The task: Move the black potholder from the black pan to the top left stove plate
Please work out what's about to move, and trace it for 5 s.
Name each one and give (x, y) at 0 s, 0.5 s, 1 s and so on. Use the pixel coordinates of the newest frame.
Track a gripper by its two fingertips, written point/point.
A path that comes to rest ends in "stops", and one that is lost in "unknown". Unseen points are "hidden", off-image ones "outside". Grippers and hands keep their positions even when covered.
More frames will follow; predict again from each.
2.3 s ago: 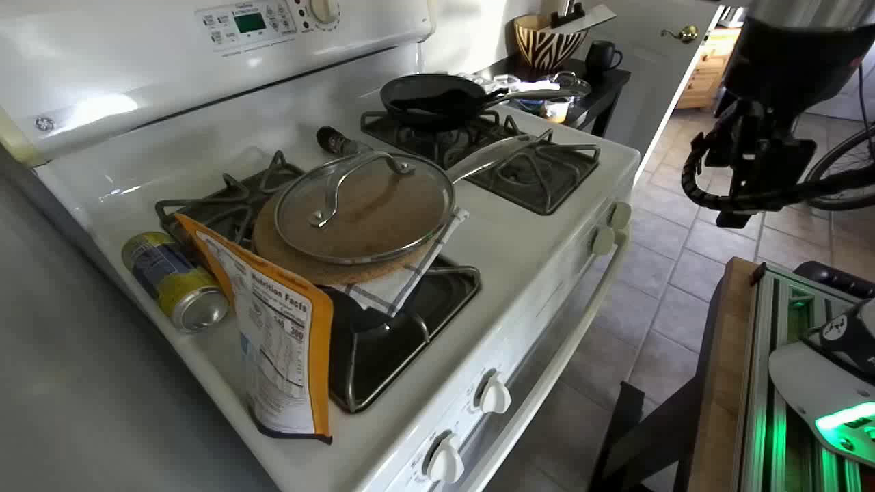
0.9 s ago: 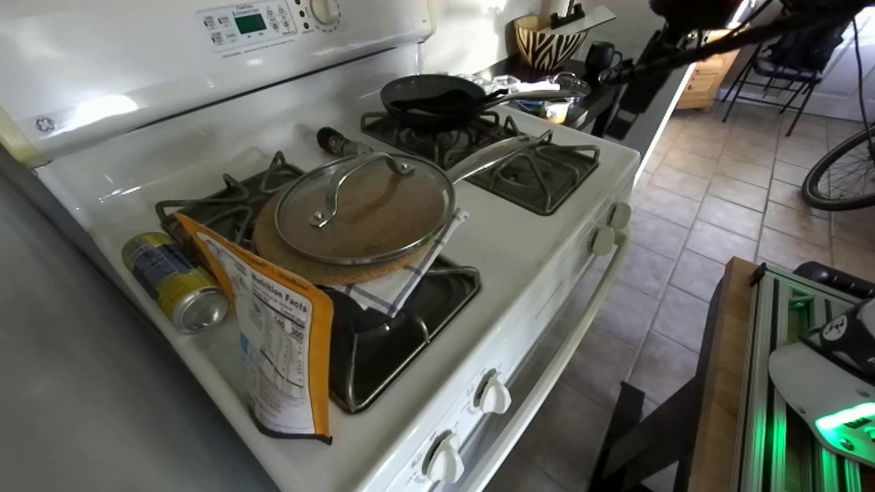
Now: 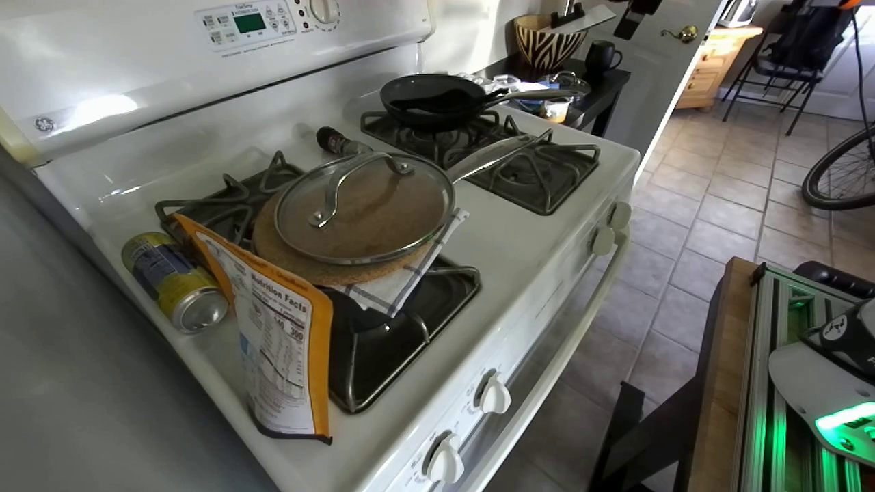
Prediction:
gripper: outside/(621, 34) outside/(524, 39) (453, 60)/(461, 102) (455, 70)/(463, 110) (460, 100)/(464, 119) (454, 106)/(454, 109) (448, 99)/(448, 99) (426, 54)/(427, 59) (452, 72)/(462, 101) (449, 93)/(463, 128) (449, 112)/(453, 123)

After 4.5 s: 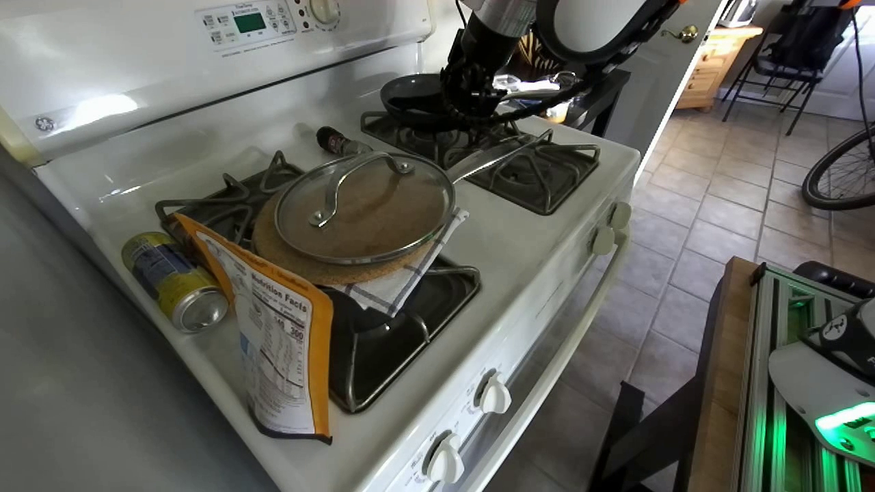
gripper: (449, 95)/(462, 129) (449, 112)/(453, 122) (447, 112)/(448, 115) (442, 121)/(443, 124) (445, 125)/(448, 131) (446, 126)/(447, 128) (442, 112)/(448, 129) (447, 121)/(447, 121) (444, 107)/(451, 124) (444, 94)/(461, 128) (449, 110)/(465, 134)

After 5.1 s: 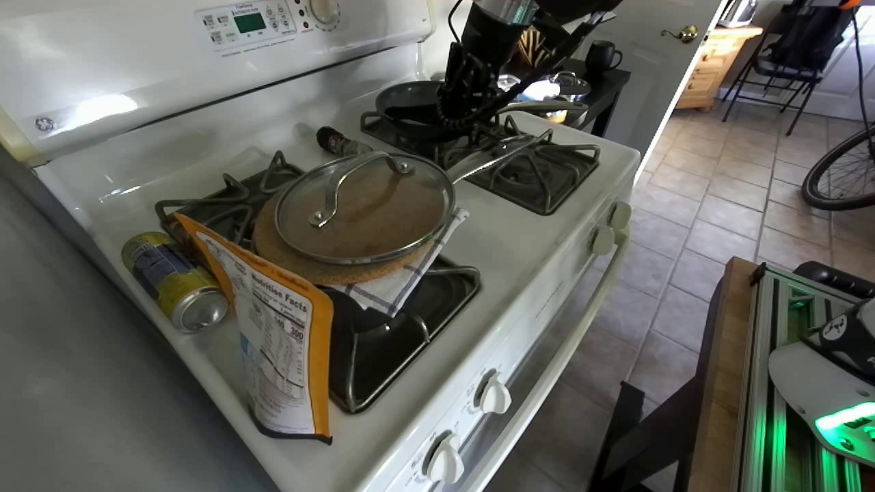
black quilted potholder: (429, 112) (431, 113) (416, 90) (401, 65) (363, 61) (321, 61) (278, 61) (230, 88) (208, 120) (214, 140) (231, 171)
gripper: (450, 116)/(462, 135) (455, 127)/(456, 128) (454, 109)/(455, 109) (426, 50)/(426, 50) outside/(377, 0) (366, 3)/(366, 3) (299, 19)/(300, 20) (246, 43)/(247, 44) (218, 76)/(219, 77) (228, 107)/(228, 108) (250, 146)/(251, 146)

